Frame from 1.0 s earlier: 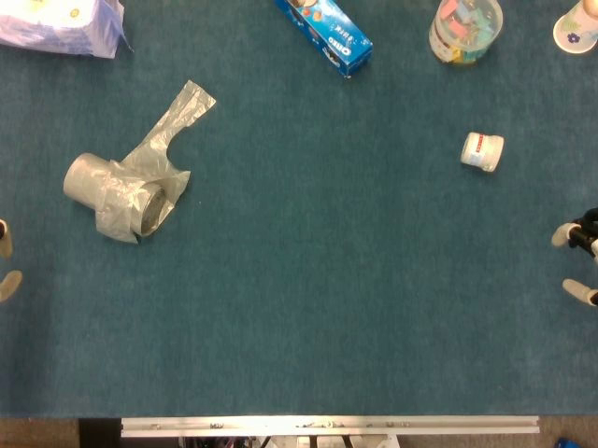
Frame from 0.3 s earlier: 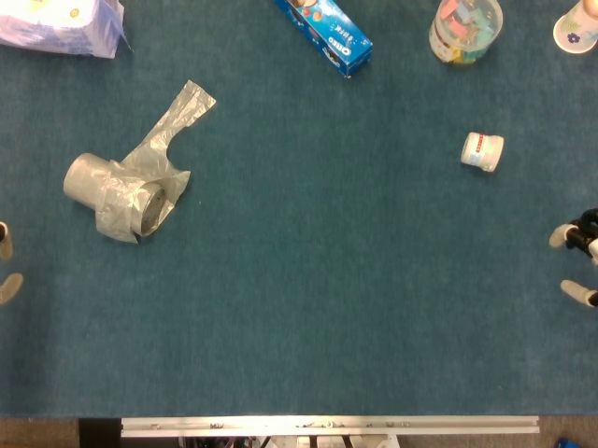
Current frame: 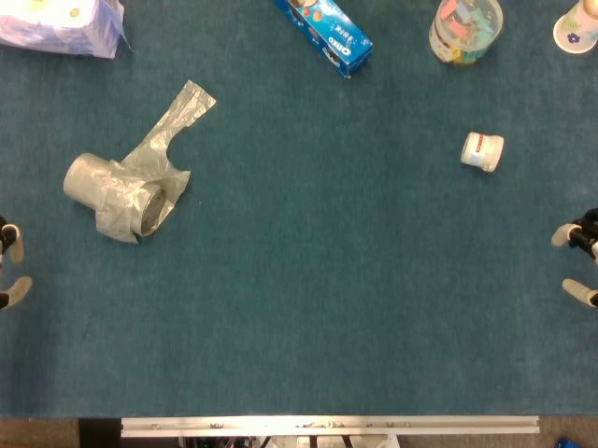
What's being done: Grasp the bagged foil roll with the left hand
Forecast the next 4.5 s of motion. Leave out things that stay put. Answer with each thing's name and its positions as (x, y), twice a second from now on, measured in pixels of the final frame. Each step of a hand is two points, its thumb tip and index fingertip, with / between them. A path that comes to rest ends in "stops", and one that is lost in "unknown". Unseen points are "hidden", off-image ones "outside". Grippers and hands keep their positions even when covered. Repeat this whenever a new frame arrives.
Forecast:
left hand: (28, 280)/(18, 259) (77, 280)/(84, 216) (116, 267)/(139, 193) (122, 255)/(158, 189) (111, 243)/(142, 177) (108, 234)/(143, 172) (114, 230)/(140, 182) (117, 237)/(164, 164) (117, 237)/(150, 180) (117, 238)/(148, 183)

